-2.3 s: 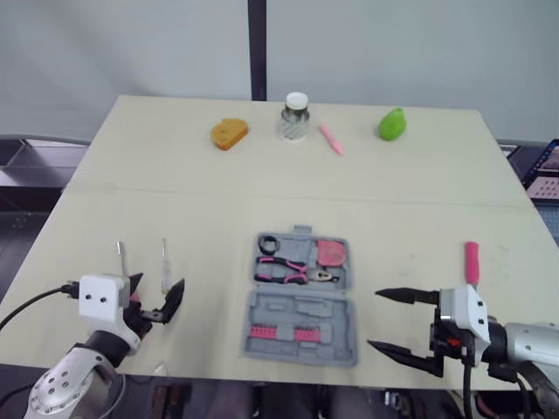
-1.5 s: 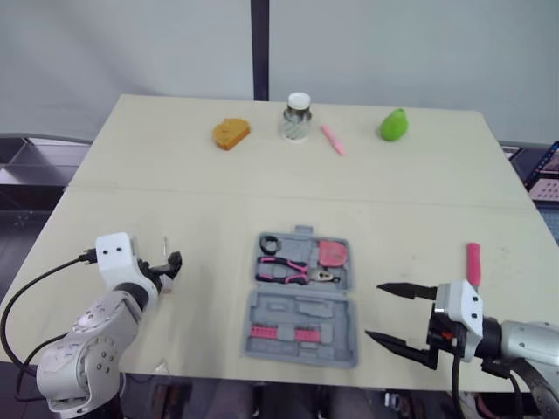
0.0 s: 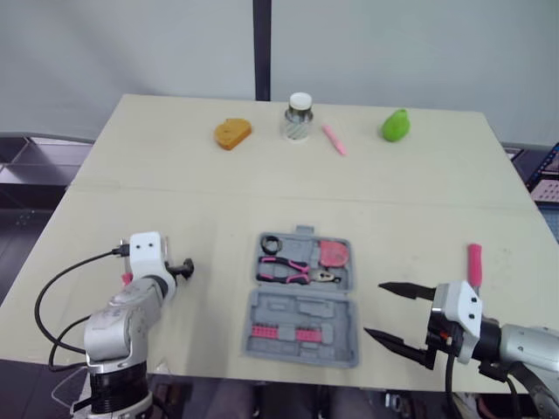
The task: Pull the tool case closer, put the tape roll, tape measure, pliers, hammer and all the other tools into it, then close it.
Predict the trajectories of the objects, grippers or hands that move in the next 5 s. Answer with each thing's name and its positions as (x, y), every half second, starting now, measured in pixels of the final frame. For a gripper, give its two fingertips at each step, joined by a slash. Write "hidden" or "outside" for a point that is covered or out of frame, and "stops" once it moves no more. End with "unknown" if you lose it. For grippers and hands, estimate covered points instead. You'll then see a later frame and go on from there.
clear voltage tester screwdriver: (169, 266) (169, 266) (202, 274) (235, 283) (268, 291) (283, 295) (287, 297) (290, 299) (290, 298) (288, 296) (287, 294)
left gripper: (148, 266)/(189, 264) (165, 266)/(172, 265) (203, 274)/(208, 274) (240, 281)/(243, 283) (278, 289)/(279, 292) (286, 295)/(287, 299) (290, 296)/(291, 300) (293, 298)/(294, 302) (292, 297)/(293, 301) (291, 295)/(292, 299) (290, 293)/(291, 297)
right gripper: (378, 285)/(363, 328) (379, 285)/(363, 329) (383, 284)/(367, 327) (387, 283)/(371, 326) (390, 282)/(375, 324) (398, 292)/(383, 334) (399, 298)/(383, 340) stops

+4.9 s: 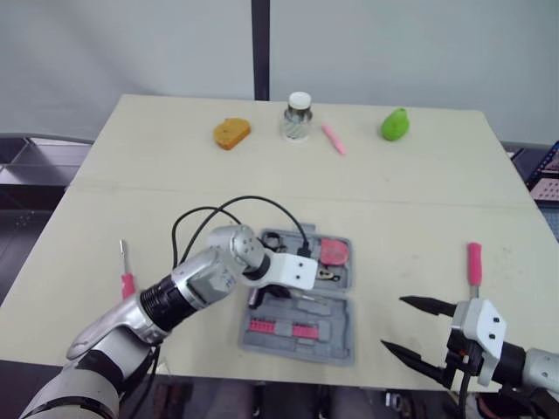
left gripper: (290, 293)/(291, 298) (292, 292)/(293, 296) (293, 292)/(294, 296) (293, 293)/(294, 297) (291, 295)/(292, 299) (291, 290)/(291, 302) (292, 282)/(292, 305) (293, 285)/(293, 299) (293, 288)/(293, 293) stops

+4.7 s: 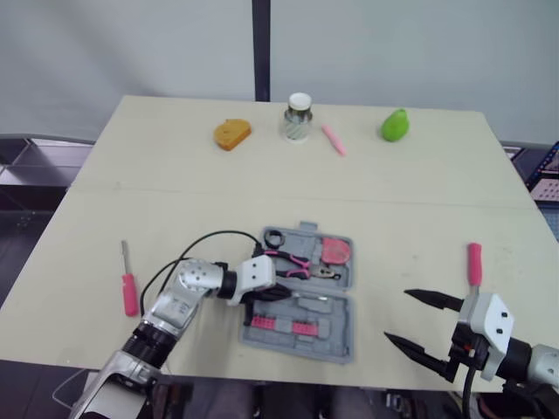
left gripper: (291, 292)/(291, 295) (292, 292)/(292, 295) (284, 274)/(284, 278) (277, 257)/(277, 262) (270, 239)/(269, 245) (176, 291)/(199, 322) (170, 308)/(194, 341) (182, 292)/(205, 327) (208, 287)/(221, 334) (226, 283)/(233, 335) (234, 283)/(239, 335)
right gripper: (404, 291)/(383, 333) (404, 292)/(383, 333) (402, 288)/(382, 328) (400, 284)/(380, 324) (398, 280)/(378, 319) (390, 298)/(371, 337) (390, 306)/(373, 345) (390, 304)/(372, 343) (417, 290)/(390, 318) (445, 281)/(429, 288) (469, 282)/(457, 277)

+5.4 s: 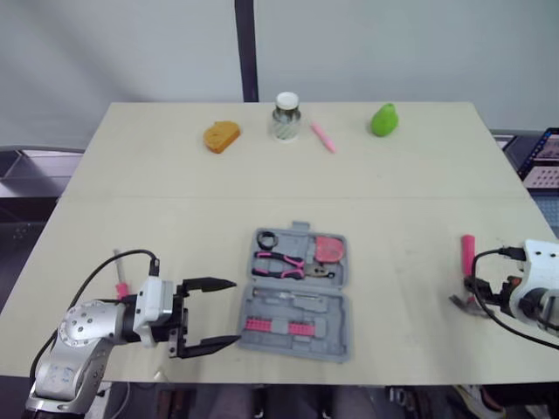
pink-handled hammer: (469, 275) (472, 275) (472, 275) (472, 275) (468, 274) (467, 275) (469, 277) (467, 276) (415, 263) (358, 272) (329, 290)
left gripper: (237, 285)/(242, 336) (236, 286)/(242, 338) (236, 286)/(242, 338) (237, 285)/(244, 337) (238, 285)/(245, 337) (238, 286)/(245, 338) (238, 288)/(245, 340) (234, 286)/(242, 338) (214, 285)/(217, 340) (196, 290)/(199, 344) (193, 296)/(197, 350)
right gripper: (483, 285)/(465, 281) (493, 283)/(478, 285) (486, 287)/(466, 285) (484, 291)/(460, 290) (477, 293)/(460, 293) (473, 293)/(463, 293) (474, 292)/(465, 292) (472, 290)/(464, 290) (435, 280)/(430, 284) (387, 280)/(384, 285) (357, 291)/(355, 297)

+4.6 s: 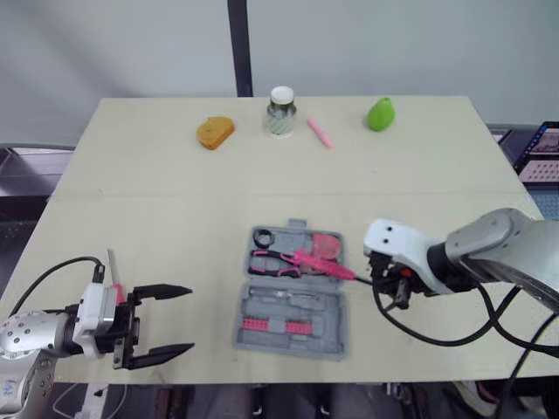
pink-handled hammer: (347, 275) (324, 293) (302, 312) (293, 304) (288, 304) (286, 307) (285, 310) stops
left gripper: (193, 291)/(196, 345) (193, 297)/(197, 351) (193, 304)/(198, 357) (189, 299)/(196, 350) (187, 301)/(195, 351) (187, 302)/(195, 353) (187, 303)/(195, 354) (185, 302)/(193, 353) (191, 294)/(198, 344) (189, 297)/(197, 347) (188, 299)/(196, 350)
right gripper: (377, 280)/(375, 285) (352, 294)/(350, 300) (327, 308)/(326, 314) (320, 302)/(320, 307) (314, 302)/(314, 308) (312, 305)/(312, 310) (311, 307)/(311, 313) (314, 301)/(314, 317) (289, 302)/(289, 307) (288, 304)/(288, 309) (287, 306)/(288, 311)

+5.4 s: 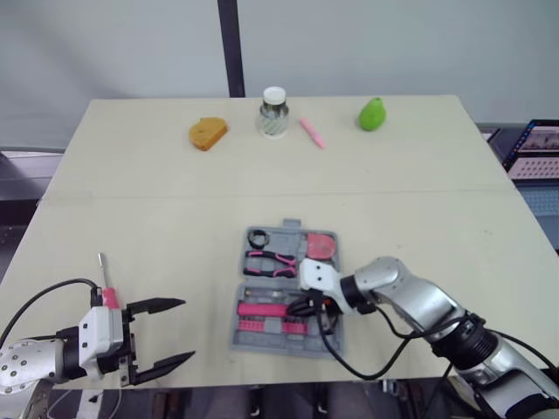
right gripper: (286, 308)/(287, 312) (283, 307)/(284, 312) (283, 307)/(284, 312) (282, 308)/(283, 312) (281, 309)/(282, 313) (280, 310)/(281, 314) (280, 310)/(281, 314) (282, 312)/(283, 316) (287, 309)/(289, 313) (328, 309)/(329, 318) (365, 313)/(364, 326)

